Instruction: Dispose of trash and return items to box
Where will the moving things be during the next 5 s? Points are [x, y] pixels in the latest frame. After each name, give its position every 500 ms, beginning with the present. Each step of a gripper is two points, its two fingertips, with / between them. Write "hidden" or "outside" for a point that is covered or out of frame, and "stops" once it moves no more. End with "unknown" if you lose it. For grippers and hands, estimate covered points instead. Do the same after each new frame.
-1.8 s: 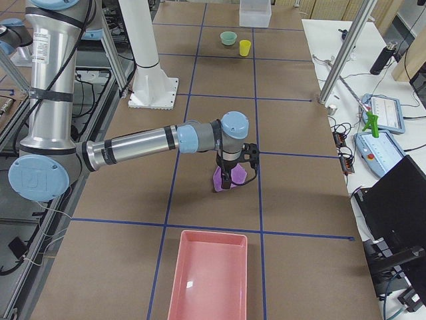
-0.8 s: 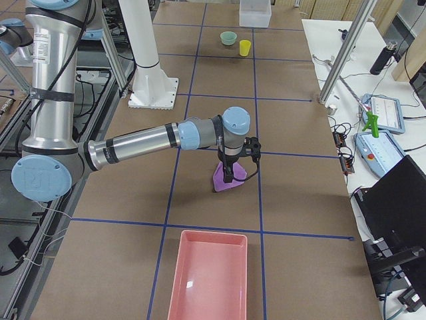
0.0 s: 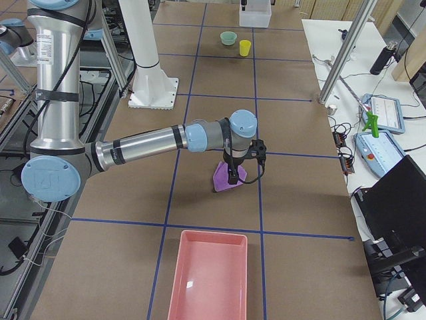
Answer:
yellow cup: [245, 48] [245, 48] [245, 48] [245, 48] [245, 48] [245, 48] [245, 48] [249, 40] [250, 25] [251, 10] [251, 5]
robot's left gripper: [245, 5]/[243, 10] [245, 26]/[243, 32] [246, 32]/[244, 38] [246, 36]/[244, 42] [246, 38]/[244, 44] [245, 41]/[245, 44] [245, 43]/[245, 43] [249, 36]/[248, 36] [255, 10]/[255, 11] outside outside
robot's right gripper: [229, 162]/[230, 182] [229, 163]/[231, 183] [230, 162]/[231, 182] [229, 162]/[231, 182] [229, 162]/[231, 182] [229, 163]/[231, 183] [231, 167]/[234, 187] [240, 163]/[241, 183] stops

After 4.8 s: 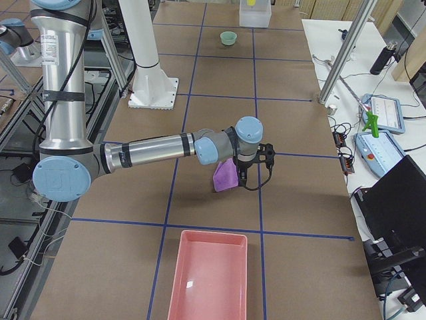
yellow cup: [251, 1] [251, 10] [250, 14] [248, 17] stops
robot's left gripper: outside [251, 4]/[251, 5] [249, 12]/[249, 12] [251, 5]/[250, 8] outside [236, 11]/[236, 16] [231, 23]/[231, 28] [234, 28]/[233, 32] [233, 28]/[233, 32] [231, 29]/[230, 34] [230, 33]/[229, 36]

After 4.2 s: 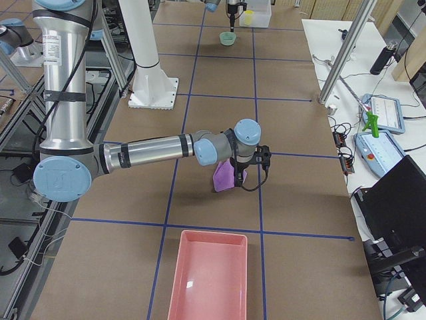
light green bowl: [228, 39] [228, 38] [228, 37] [230, 33] [240, 20] [249, 6] hidden hidden [258, 5] [257, 7] [257, 10]
robot's left gripper: [232, 28]/[232, 32] [230, 31]/[230, 35] [229, 35]/[229, 36] [230, 31]/[230, 31] [239, 18]/[239, 18] outside outside outside [254, 2]/[254, 2] stops

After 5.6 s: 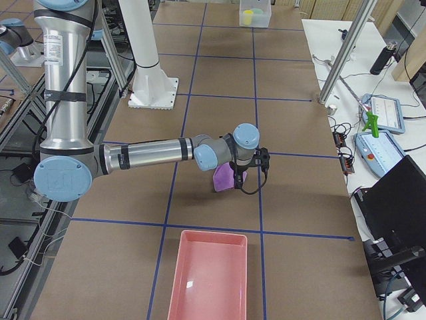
purple cloth: [229, 177] [229, 177] [229, 177] [229, 177] [229, 176] [235, 181] [227, 225] [213, 259] [202, 282] [200, 291] [200, 293]
robot's left gripper: outside outside [249, 1]/[252, 5] [246, 3]/[249, 7] [245, 4]/[248, 8] stops
robot's right gripper: [236, 166]/[237, 185] [236, 155]/[236, 174] [232, 151]/[231, 169] [227, 157]/[228, 173] [227, 165]/[227, 168] [237, 170]/[237, 171] [227, 207]/[227, 208] [214, 245]/[214, 246] [203, 274]/[203, 275] [198, 282]/[198, 285] [198, 266]/[204, 290]

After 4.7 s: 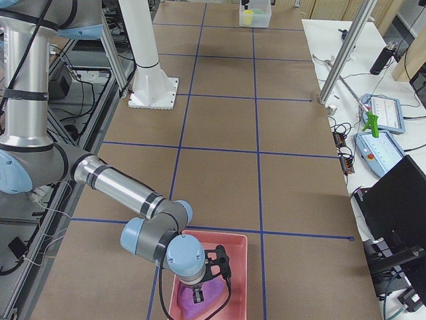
robot's left gripper: [243, 5]/[246, 9] [243, 5]/[246, 9] [244, 0]/[242, 5] outside/[240, 1] outside stops
robot's right gripper: [196, 279]/[198, 287] [204, 257]/[210, 285] [225, 220]/[230, 245] [230, 203]/[234, 227] [231, 199]/[235, 222] [230, 197]/[235, 219] stops

